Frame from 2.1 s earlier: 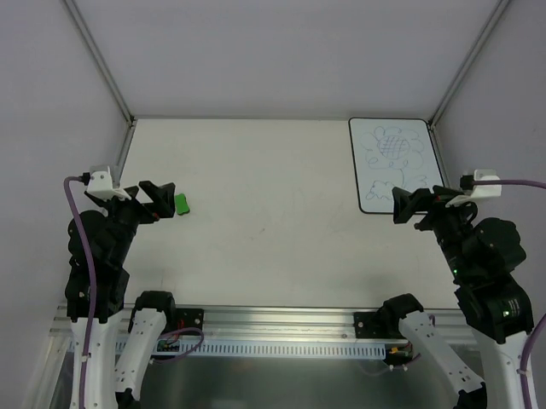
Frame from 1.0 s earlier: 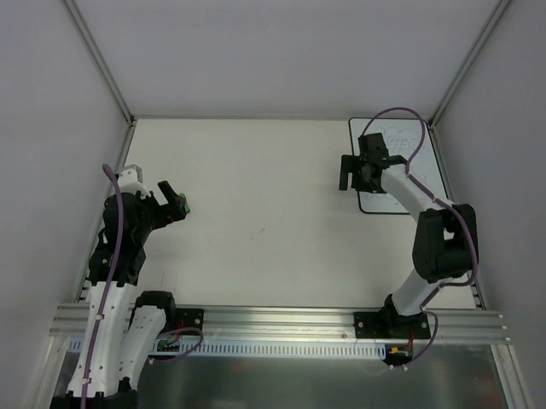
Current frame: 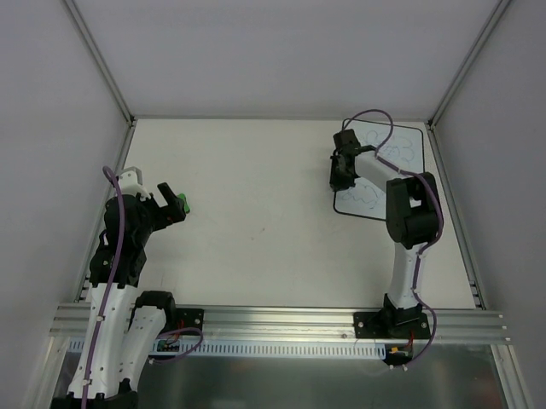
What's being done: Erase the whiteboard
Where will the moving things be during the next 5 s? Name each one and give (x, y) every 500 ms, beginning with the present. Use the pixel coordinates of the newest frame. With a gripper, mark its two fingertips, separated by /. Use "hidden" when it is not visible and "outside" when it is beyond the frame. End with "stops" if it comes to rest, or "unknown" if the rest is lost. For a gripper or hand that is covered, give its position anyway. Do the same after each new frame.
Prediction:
black-rimmed whiteboard: (381, 171) (376, 173) (376, 173) (372, 175) (352, 185) (296, 223) (292, 226) stops
green eraser: (182, 204) (182, 204) (182, 204) (182, 204) (182, 204) (182, 204) (182, 204) (182, 204) (182, 204) (182, 204) (200, 215)
robot's left gripper: (150, 208)/(181, 199) (150, 210)/(181, 201) (150, 210)/(181, 201) (150, 210)/(181, 201) (150, 210)/(181, 201) (150, 210)/(181, 201) (160, 213)/(188, 200) (161, 203)/(186, 189) (169, 205)/(186, 197) (175, 204)/(183, 199) (195, 201)/(201, 199)
robot's right gripper: (334, 190)/(334, 190) (282, 225)/(283, 225) (323, 189)/(333, 189) (323, 189)/(330, 189) (304, 202)/(304, 202) (240, 245)/(241, 244) (295, 200)/(310, 198) (324, 217)/(348, 217) (325, 212)/(348, 214) (328, 212)/(351, 214) (336, 219)/(348, 222)

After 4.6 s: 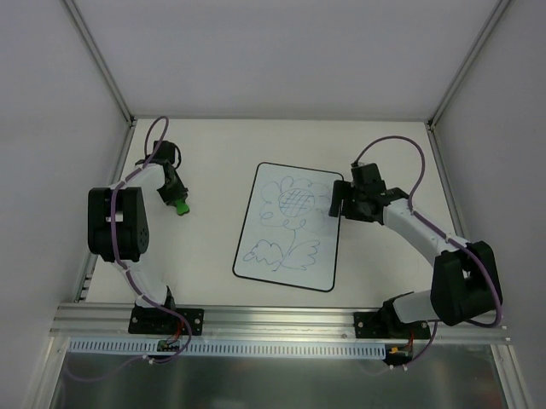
black-rimmed whiteboard: (292, 226) (290, 225) (287, 225) (286, 225) (284, 225) (281, 225) (277, 224) (274, 224) stops
green eraser: (182, 204) (205, 218) (228, 231) (256, 242) (276, 246) (251, 247) (238, 254) (235, 256) (245, 257) (251, 258) (220, 254)
robot's left gripper: (177, 203)/(182, 200) (204, 200)/(210, 199) (236, 215)/(242, 215) (247, 238)/(253, 239) (282, 242)/(288, 243) (245, 245)/(251, 244) (232, 251)/(238, 250) (219, 252)/(225, 251) (253, 252)/(259, 252) (237, 252)/(243, 251) (212, 250)/(218, 248)
robot's right gripper: (331, 213)/(353, 216) (336, 221)/(345, 224) (336, 223)/(336, 223) (332, 221)/(332, 221) (332, 221)/(332, 221) (329, 221)/(329, 221) (324, 220)/(324, 220) (320, 219)/(320, 219) stops

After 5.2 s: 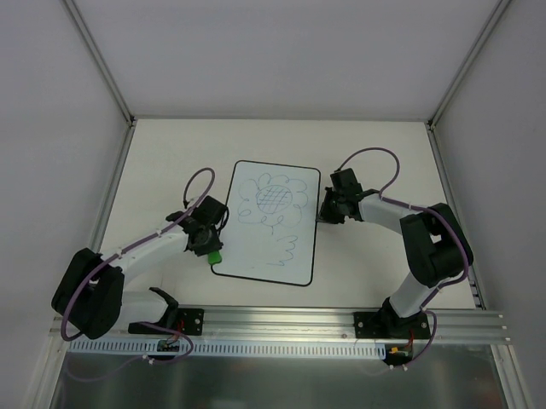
green eraser: (213, 254) (238, 261) (275, 263) (283, 255) (266, 234) (286, 246) (280, 238) (288, 237) (286, 258) (271, 260) (263, 255)
robot's left gripper: (209, 250)/(215, 248) (237, 256)/(243, 256) (278, 255)/(284, 256) (278, 247)/(283, 248) (263, 224)/(269, 225) (283, 243)/(289, 244) (267, 231)/(273, 232) (292, 233)/(297, 236) (289, 252)/(294, 255) (268, 260)/(274, 261) (262, 249)/(268, 251)

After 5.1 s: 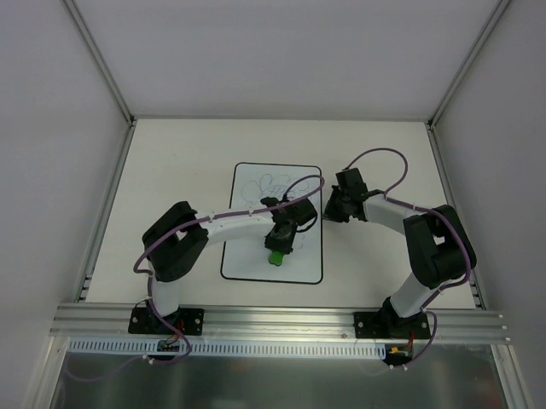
green eraser: (277, 256) (296, 248) (298, 234) (299, 242) (278, 248) (249, 223) (242, 214) (247, 219) (248, 218) (280, 215) (238, 199)
robot's left gripper: (277, 250)/(282, 252) (297, 243)/(302, 245) (297, 229)/(303, 231) (298, 239)/(303, 241) (285, 256)/(290, 259) (236, 213)/(242, 213) (267, 211)/(273, 212) (249, 216)/(254, 215) (244, 215)/(250, 215) (278, 212)/(284, 212) (235, 195)/(241, 194)

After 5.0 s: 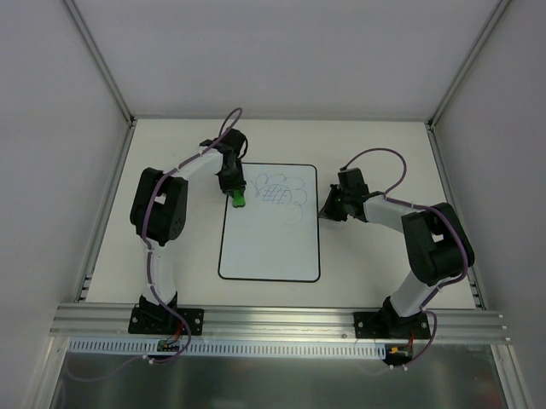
green eraser: (238, 199) (276, 199) (251, 194) (251, 187) (255, 194) (242, 213) (244, 222) (281, 219) stops
robot's left gripper: (235, 195)/(241, 194) (274, 196)/(279, 197) (248, 192)/(253, 191) (234, 185)/(240, 184) (274, 193)/(279, 194) (243, 211)/(249, 210) (237, 220)/(243, 220) (279, 216)/(285, 216) (267, 207)/(296, 207) (208, 208)/(238, 201) (197, 235)/(224, 228)
robot's right gripper: (319, 215)/(319, 215) (319, 215)/(319, 215) (319, 215)/(319, 215) (319, 214)/(319, 214) (319, 214)/(319, 214) (319, 214)/(319, 214) (319, 215)/(319, 215) (321, 215)/(321, 215) (323, 218)/(330, 220) (294, 212)/(315, 209) (277, 219)/(295, 218)

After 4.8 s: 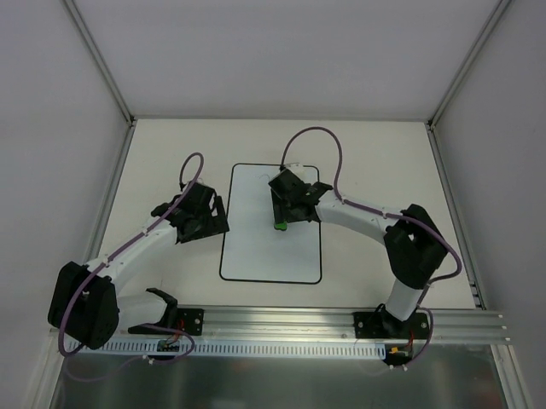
green eraser: (282, 220) (282, 220) (282, 220) (282, 220) (282, 220) (284, 219) (312, 216) (279, 220) (302, 205) (287, 207) (293, 199)
robot's left gripper: (197, 235)/(225, 228) (201, 233)/(227, 226) (204, 236)/(230, 229) (207, 238)/(230, 231) (217, 234)/(225, 232) (227, 232)/(228, 232) (228, 231)/(229, 231) (229, 233)/(229, 232) (232, 239)/(233, 239) (232, 244)/(232, 244) (231, 249)/(232, 249)
robot's right gripper: (281, 217)/(300, 214) (276, 219)/(292, 218) (277, 218)/(290, 218) (278, 216)/(287, 217) (280, 216)/(286, 216) (280, 216)/(287, 216) (314, 211)/(321, 212) (277, 217)/(283, 217) (304, 199)/(310, 200) (284, 202)/(290, 202) (287, 197)/(293, 197)

